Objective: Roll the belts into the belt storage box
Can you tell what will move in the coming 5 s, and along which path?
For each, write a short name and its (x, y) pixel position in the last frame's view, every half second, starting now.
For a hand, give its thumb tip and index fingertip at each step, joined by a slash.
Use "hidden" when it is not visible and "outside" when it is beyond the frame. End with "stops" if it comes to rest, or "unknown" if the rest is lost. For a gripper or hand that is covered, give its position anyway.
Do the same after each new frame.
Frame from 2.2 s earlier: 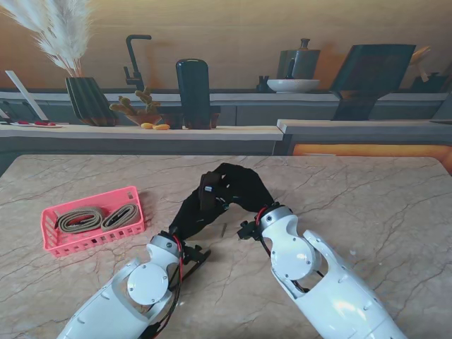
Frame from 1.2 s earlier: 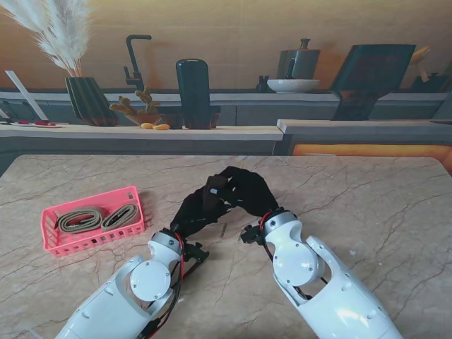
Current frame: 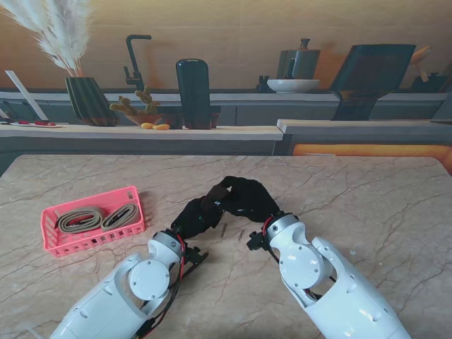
dark brown belt: (207, 220) (206, 219) (205, 219) (204, 219) (203, 219) (202, 218) (202, 218) (207, 212) (213, 206) (213, 204) (209, 206)
left hand: (218, 212)/(220, 198) (218, 210)/(220, 196) (216, 208)/(218, 194) (212, 206)/(216, 189) (210, 205)/(216, 190) (210, 207)/(216, 194) (211, 208)/(215, 197) (214, 210)/(223, 200) (218, 211)/(230, 204) (218, 210)/(231, 207) (217, 209)/(229, 209)
right hand: (217, 203)/(219, 186) (217, 201)/(220, 184) (215, 201)/(218, 184) (213, 201)/(217, 185) (211, 201)/(214, 185) (207, 201)/(211, 185) (203, 201)/(207, 186) (215, 187)/(219, 173) (227, 174)/(232, 159) (229, 165)/(234, 152) (224, 166)/(230, 154)

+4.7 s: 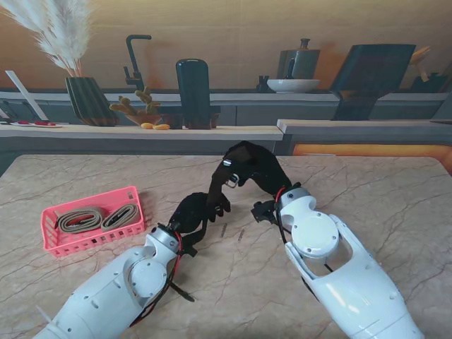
dark brown belt: (210, 204) (208, 208) (209, 208) (212, 214) (215, 220) (218, 221) (220, 220) (219, 219) (218, 217) (214, 216) (210, 214)
left hand: (218, 209)/(229, 209) (217, 209)/(230, 210) (217, 210)/(229, 211) (219, 217)/(230, 222) (222, 224)/(230, 235) (226, 231)/(233, 245) (229, 234)/(235, 248) (225, 229)/(231, 231) (219, 222)/(224, 209) (217, 220)/(219, 203) (214, 219)/(213, 198)
right hand: (227, 162)/(232, 150) (221, 168)/(227, 157) (226, 172)/(233, 161) (236, 180)/(240, 169) (244, 186)/(247, 175) (247, 185)/(250, 173) (246, 181)/(250, 172) (246, 183)/(250, 174) (245, 186)/(249, 177) (235, 185)/(240, 177) (224, 184)/(231, 177)

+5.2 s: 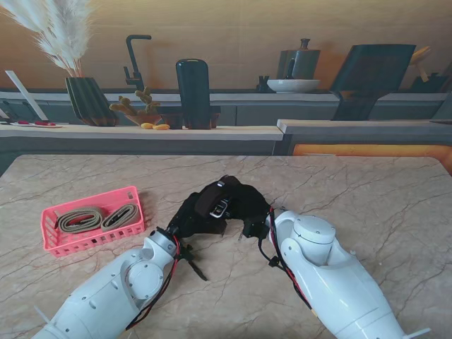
dark brown belt: (209, 214) (208, 213) (205, 214) (202, 215) (202, 220) stops
left hand: (213, 219)/(211, 196) (210, 218)/(209, 194) (206, 219)/(206, 191) (203, 218)/(209, 182) (205, 218)/(217, 173) (208, 218)/(232, 190) (211, 215)/(228, 201) (212, 214)/(226, 200) (212, 213)/(227, 195) (214, 212)/(228, 195) (218, 211)/(230, 197)
right hand: (220, 184)/(227, 177) (218, 181)/(226, 178) (214, 184)/(221, 182) (211, 188)/(218, 186) (213, 194)/(218, 199) (215, 200)/(217, 209) (220, 205)/(218, 214) (223, 206)/(222, 214) (221, 203)/(220, 211) (224, 203)/(222, 210) (227, 205)/(226, 211)

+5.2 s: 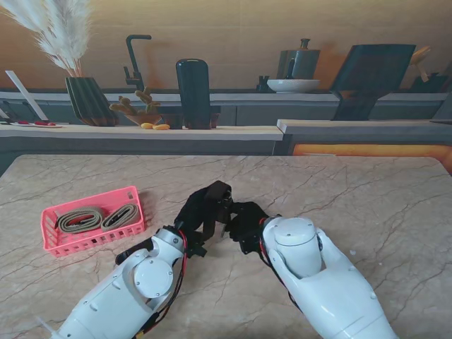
dark brown belt: (202, 218) (199, 217) (198, 218) (197, 219) (194, 221) (191, 222) (193, 218) (197, 213) (203, 209) (208, 206) (213, 203)
left hand: (219, 210)/(230, 198) (216, 209)/(225, 197) (214, 210)/(223, 198) (212, 212)/(222, 199) (210, 214)/(218, 200) (207, 216)/(215, 202) (209, 211)/(216, 195) (212, 204)/(220, 188) (218, 201)/(224, 186) (219, 203)/(226, 190) (217, 207)/(226, 198)
right hand: (229, 206)/(227, 212) (237, 208)/(235, 204) (230, 216)/(231, 194) (216, 212)/(221, 189) (210, 208)/(216, 189) (203, 205)/(211, 189) (205, 202)/(213, 186) (211, 196)/(217, 181) (217, 190)/(222, 175) (223, 187)/(227, 171) (228, 183)/(232, 167)

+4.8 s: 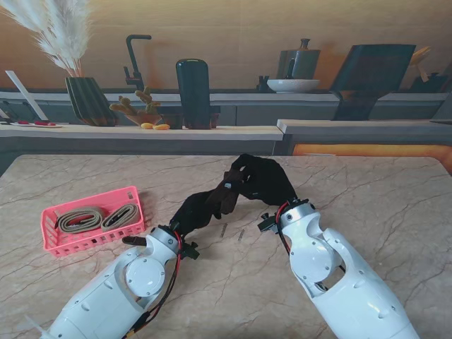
dark brown belt: (212, 203) (214, 202) (215, 201) (215, 200) (214, 201) (211, 202) (209, 202) (208, 203) (208, 208) (206, 210) (204, 210)
left hand: (218, 206)/(226, 195) (216, 210)/(226, 203) (214, 214)/(225, 210) (214, 218)/(226, 216) (218, 221)/(229, 218) (214, 215)/(223, 207) (213, 213)/(217, 199) (213, 213)/(215, 195) (214, 210)/(219, 193) (218, 214)/(222, 197) (220, 215)/(221, 199)
right hand: (227, 185)/(232, 168) (229, 181)/(233, 165) (229, 177)/(234, 161) (227, 174)/(232, 159) (224, 170)/(229, 156) (220, 173)/(226, 158) (216, 174)/(222, 159) (212, 177)/(218, 161) (211, 182)/(217, 166) (208, 182)/(214, 168) (205, 183)/(211, 168)

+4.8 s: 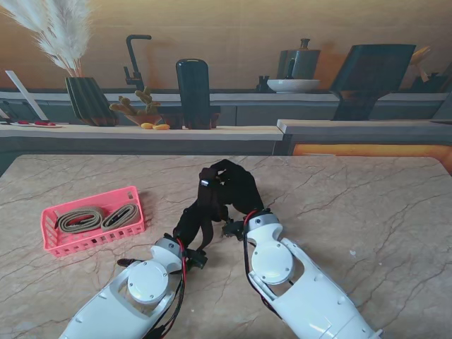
dark brown belt: (204, 210) (205, 211) (206, 211) (207, 210) (206, 213) (208, 218) (209, 221) (210, 222) (211, 222) (213, 220) (220, 218)
left hand: (219, 215)/(221, 199) (222, 217)/(221, 198) (220, 215)/(218, 197) (218, 220)/(218, 201) (216, 227)/(221, 208) (218, 233)/(224, 215) (219, 237)/(226, 219) (219, 238)/(227, 221) (220, 236)/(228, 220) (218, 236)/(230, 220) (220, 234)/(232, 217)
right hand: (204, 183)/(210, 168) (206, 184)/(211, 169) (218, 191)/(220, 173) (230, 198)/(233, 170) (238, 204)/(222, 171) (231, 210)/(206, 188) (228, 212)/(201, 198) (228, 211)/(202, 201) (228, 207)/(206, 200) (232, 204)/(213, 197) (245, 199)/(228, 190)

